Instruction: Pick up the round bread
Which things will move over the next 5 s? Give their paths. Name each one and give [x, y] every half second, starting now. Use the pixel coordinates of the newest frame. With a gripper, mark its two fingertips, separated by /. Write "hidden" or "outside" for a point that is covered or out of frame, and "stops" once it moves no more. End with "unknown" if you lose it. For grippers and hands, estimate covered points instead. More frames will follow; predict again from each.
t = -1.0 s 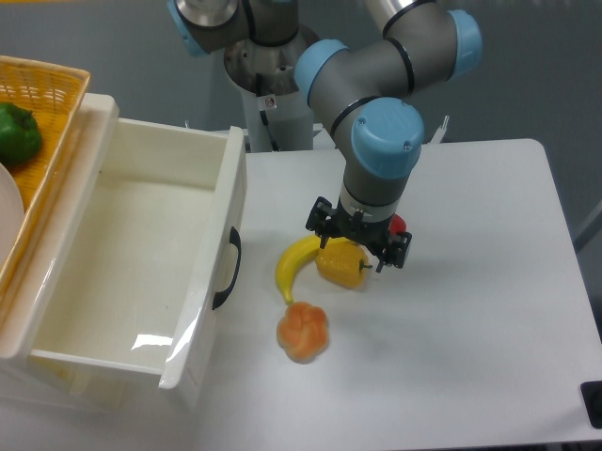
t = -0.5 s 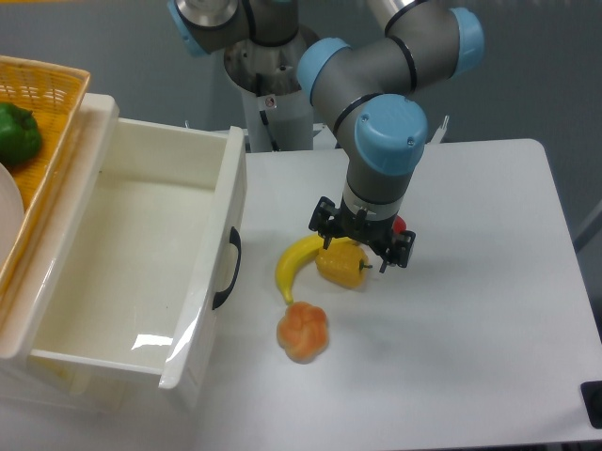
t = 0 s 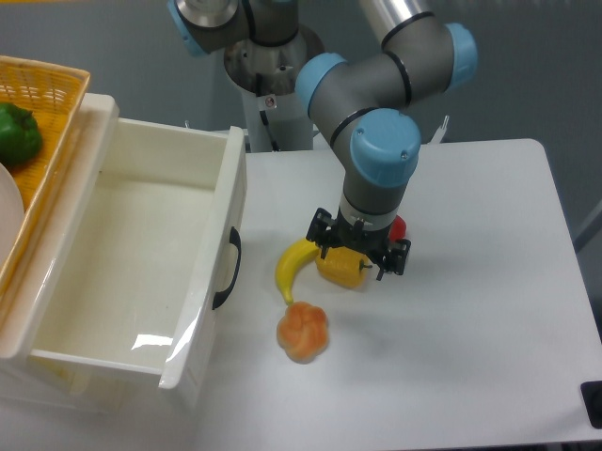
gripper: [376, 273]/[325, 253] [364, 287]/[314, 273] [351, 308]/[302, 295] [345, 320]/[296, 307] [336, 328]/[288, 315] [328, 331]/[281, 317] [329, 333]/[282, 320] [326, 337]/[285, 326] [307, 336]/[301, 334] [308, 335]/[306, 334] [316, 329]/[314, 328]

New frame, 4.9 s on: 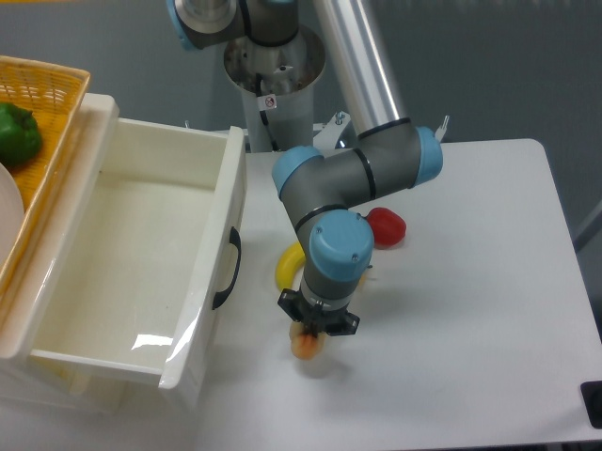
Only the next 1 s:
round orange bread roll: [307, 337] [323, 323] [334, 306]
gripper: [313, 331]/[310, 330] [331, 315]/[328, 314] [341, 303]/[339, 301]

